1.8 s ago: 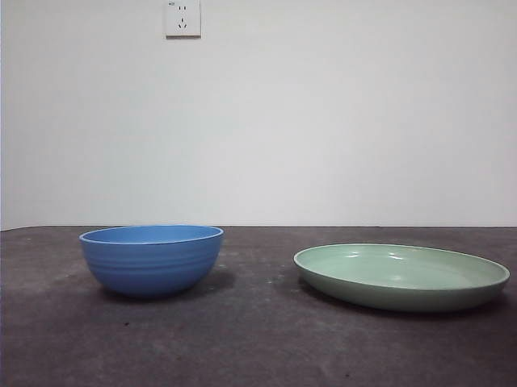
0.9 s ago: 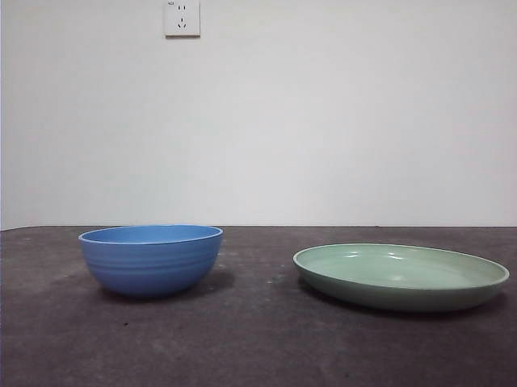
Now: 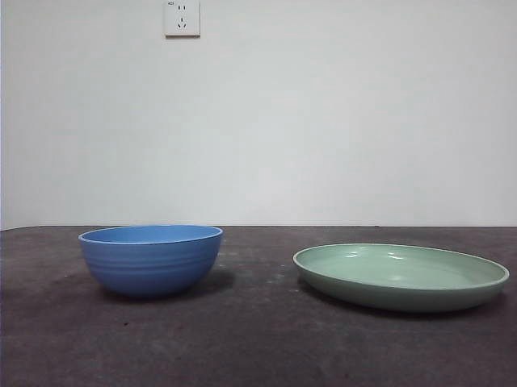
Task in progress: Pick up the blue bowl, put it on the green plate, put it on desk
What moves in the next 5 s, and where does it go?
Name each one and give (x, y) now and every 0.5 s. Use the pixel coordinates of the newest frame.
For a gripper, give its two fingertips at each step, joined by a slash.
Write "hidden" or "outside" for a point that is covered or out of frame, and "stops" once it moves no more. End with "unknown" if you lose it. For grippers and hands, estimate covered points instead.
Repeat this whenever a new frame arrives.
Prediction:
blue bowl: (151, 260) (151, 260) (151, 260) (151, 260) (151, 260) (151, 260) (151, 260) (151, 260) (151, 260) (152, 256) (189, 205)
left gripper: outside (1, 32)/(4, 27) (14, 5)/(20, 2) outside (6, 78)/(64, 19) (53, 131)/(116, 105) (69, 203)/(132, 185) (74, 240)/(126, 231) (85, 247)/(109, 243) (94, 239)/(106, 238) (132, 190)/(142, 189)

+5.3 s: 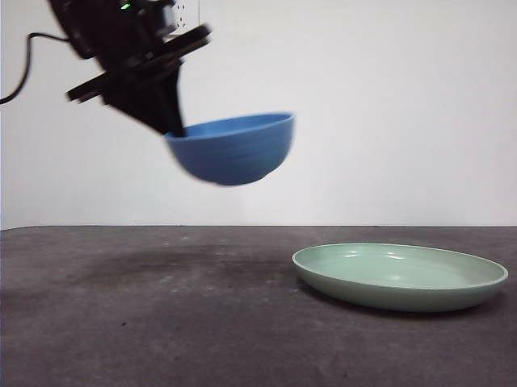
blue bowl: (231, 149) (304, 160) (369, 216) (386, 244) (398, 256) stops
left gripper: (174, 139)/(183, 137) (244, 154)/(252, 151) (306, 208)/(314, 205) (321, 238)/(328, 236) (319, 240)/(345, 234) (313, 197)/(341, 190) (249, 43)/(274, 28) outside (107, 17)/(126, 0) (87, 15)/(105, 0) (87, 15)/(105, 0)

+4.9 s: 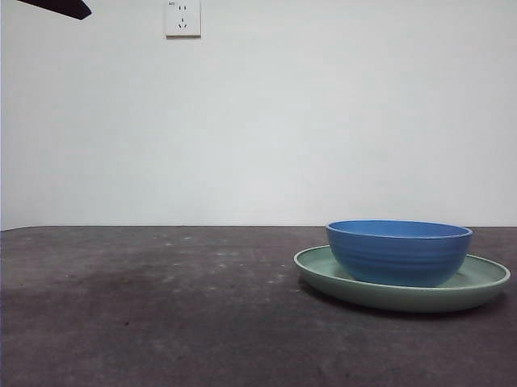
blue bowl: (398, 256) (398, 256) (398, 256) (396, 255) (398, 256) (383, 245) (340, 224) (290, 215) (201, 227) (201, 251) (204, 253)
green plate: (401, 277) (401, 277) (401, 277) (399, 277) (401, 278) (391, 271) (364, 242) (329, 224) (239, 241) (236, 269) (237, 273)
right gripper: outside outside (479, 236)/(515, 252) (471, 261)/(489, 268) (484, 267)/(490, 270) (469, 240)/(476, 242) (439, 198)/(446, 203) (406, 183)/(413, 188) (325, 206)/(330, 211) (322, 247)/(329, 253) (344, 199)/(373, 224)

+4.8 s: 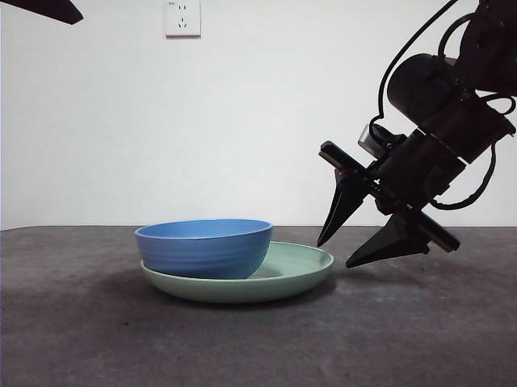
left gripper: (79, 20)/(97, 0) (79, 20)/(97, 0) (79, 20)/(97, 0) (80, 17)/(95, 0) (82, 5)/(88, 0) (82, 2)/(87, 0) outside outside outside outside outside
right gripper: (318, 245)/(347, 266) (390, 120)/(418, 151) (452, 17)/(479, 59) (475, 8)/(495, 49) (481, 24)/(488, 36) stops

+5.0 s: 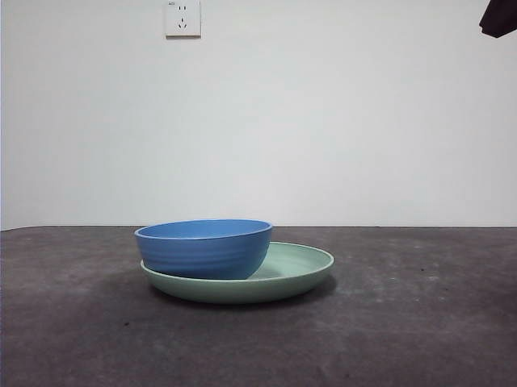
right gripper: (481, 26)/(486, 34) (483, 31)/(489, 39) (486, 35)/(491, 43) outside outside outside outside outside outside outside outside

